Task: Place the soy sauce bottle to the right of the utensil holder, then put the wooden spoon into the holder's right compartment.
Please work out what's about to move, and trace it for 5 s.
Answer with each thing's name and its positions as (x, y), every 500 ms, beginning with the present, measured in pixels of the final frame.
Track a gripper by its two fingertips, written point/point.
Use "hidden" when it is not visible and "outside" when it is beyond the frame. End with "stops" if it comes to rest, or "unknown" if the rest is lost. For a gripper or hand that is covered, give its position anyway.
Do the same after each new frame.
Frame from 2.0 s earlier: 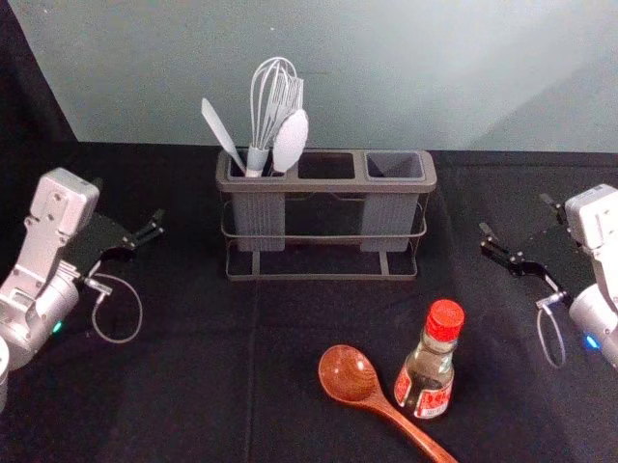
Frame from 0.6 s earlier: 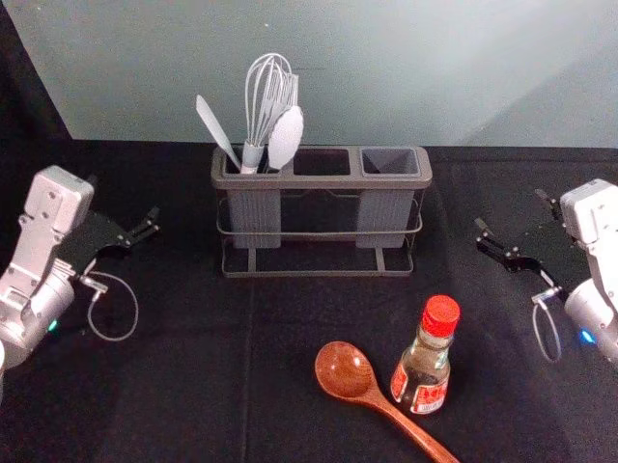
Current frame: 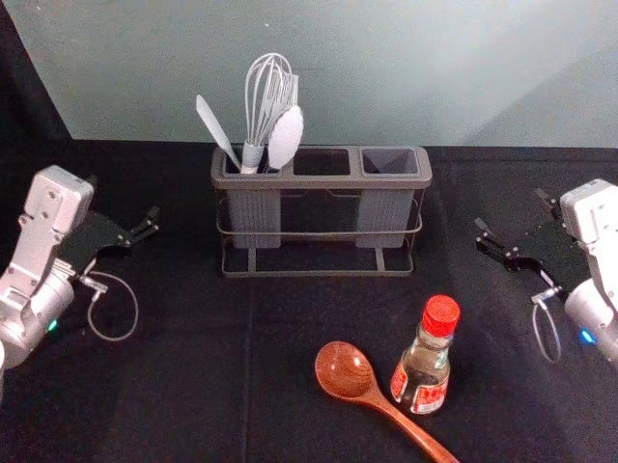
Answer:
robot's right gripper: (483, 236)/(539, 207) (483, 236)/(539, 207) (483, 236)/(539, 207) (486, 246)/(542, 214) (492, 271)/(550, 235) (497, 298)/(556, 258) (489, 341)/(543, 293) (450, 354)/(500, 304) (416, 342)/(466, 293) (399, 337)/(448, 289) (398, 337)/(445, 293)

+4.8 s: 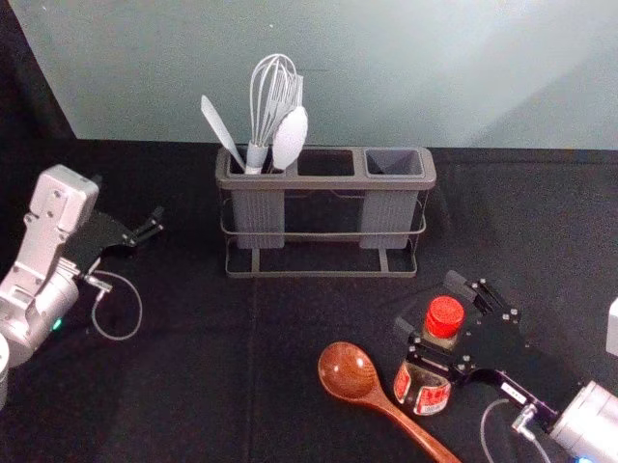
soy sauce bottle with red cap: (427, 362) (427, 361) (435, 355) (452, 338) (482, 304) (496, 268) (488, 239) (480, 226) (472, 216) (462, 209) (456, 208)
robot's right gripper: (397, 338)/(447, 291) (406, 329)/(441, 296) (414, 322)/(434, 303) (440, 300)/(461, 281) (479, 268)/(500, 251) (493, 223)/(514, 209) (483, 197)/(504, 185) (477, 186)/(497, 175) (471, 173)/(491, 164) (457, 170)/(477, 161) (451, 167)/(470, 158)

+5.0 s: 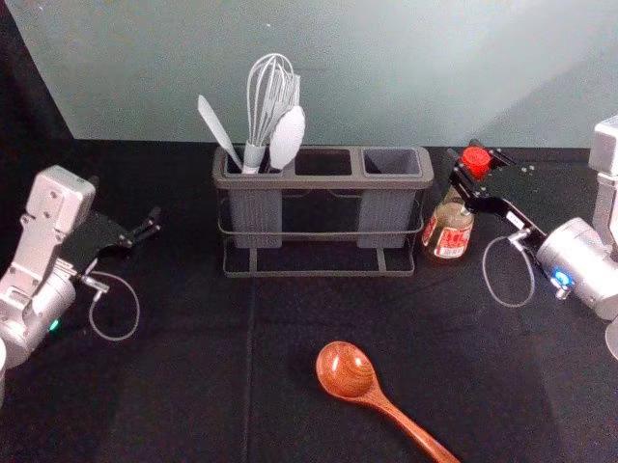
robot's right gripper: (451, 167)/(470, 158) (446, 169)/(472, 158) (454, 162)/(504, 140) (467, 175)/(522, 150) (439, 213)/(495, 179) (380, 277)/(434, 237) (353, 317)/(405, 275) (348, 320)/(400, 277) (349, 319)/(401, 277) (348, 321)/(400, 278) (338, 358)/(389, 312)

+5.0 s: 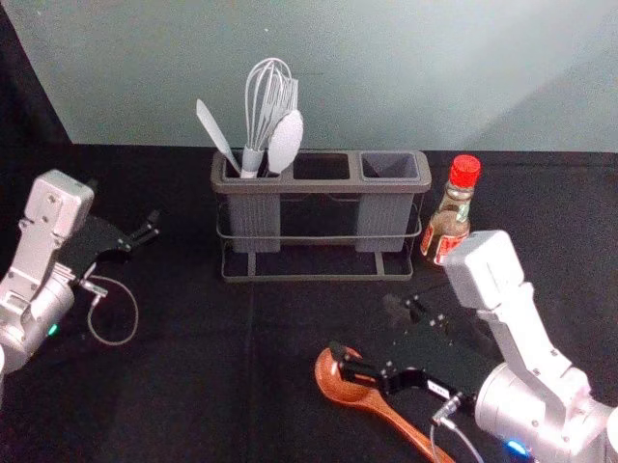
wooden spoon: (374, 397) (374, 397) (374, 397) (374, 397) (374, 397) (374, 397) (374, 397) (374, 397) (386, 389) (421, 362) (455, 326)
robot's right gripper: (338, 358)/(389, 312) (330, 389)/(381, 342) (330, 406)/(378, 358) (327, 411)/(374, 365) (326, 410)/(372, 365) (322, 410)/(368, 365) (322, 410)/(367, 365) (322, 409)/(363, 368) (332, 396)/(371, 357) (368, 357)/(411, 321) (406, 312)/(456, 277)

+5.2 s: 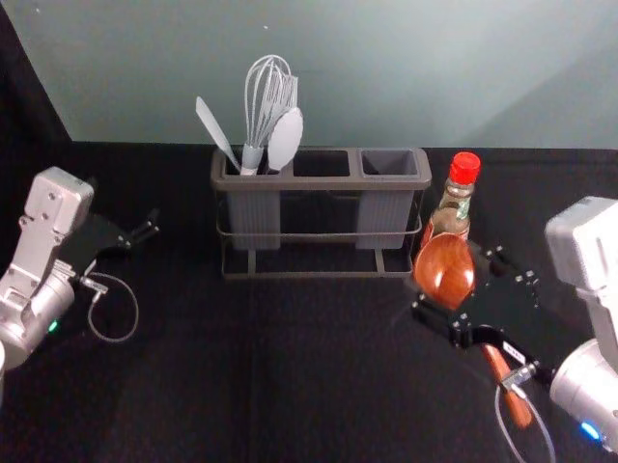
wooden spoon: (464, 311) (477, 286) (487, 273) (487, 274) (487, 276) (481, 260) (454, 200) (423, 127) (405, 69) (401, 42) (394, 70)
robot's right gripper: (415, 297)/(468, 261) (428, 273)/(488, 236) (441, 267)/(504, 229) (442, 269)/(506, 233) (442, 269)/(505, 232) (440, 261)/(503, 224) (410, 189)/(470, 151) (382, 117)/(440, 80) (363, 56)/(420, 24) (363, 30)/(419, 4) (360, 57)/(412, 34)

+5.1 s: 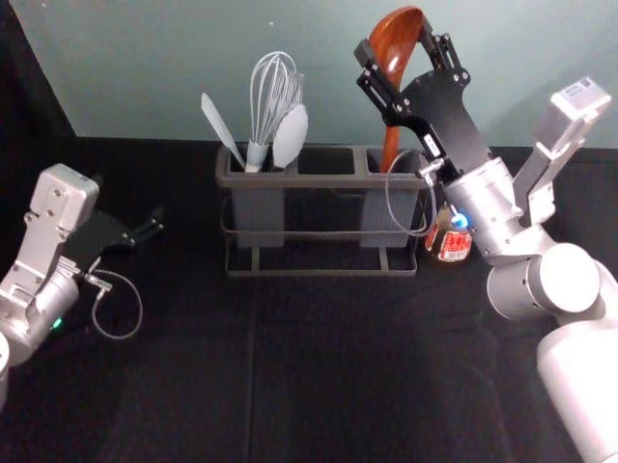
wooden spoon: (393, 75) (392, 100) (388, 120) (387, 136) (379, 153) (374, 163) stops
robot's right gripper: (360, 61)/(411, 38) (363, 85)/(412, 64) (362, 107)/(411, 86) (362, 115)/(413, 93) (371, 94)/(432, 69) (419, 69)/(487, 41) (483, 51)/(560, 20) (516, 66)/(593, 34) (533, 120)/(603, 96) (527, 176)/(592, 156) (524, 198)/(586, 178)

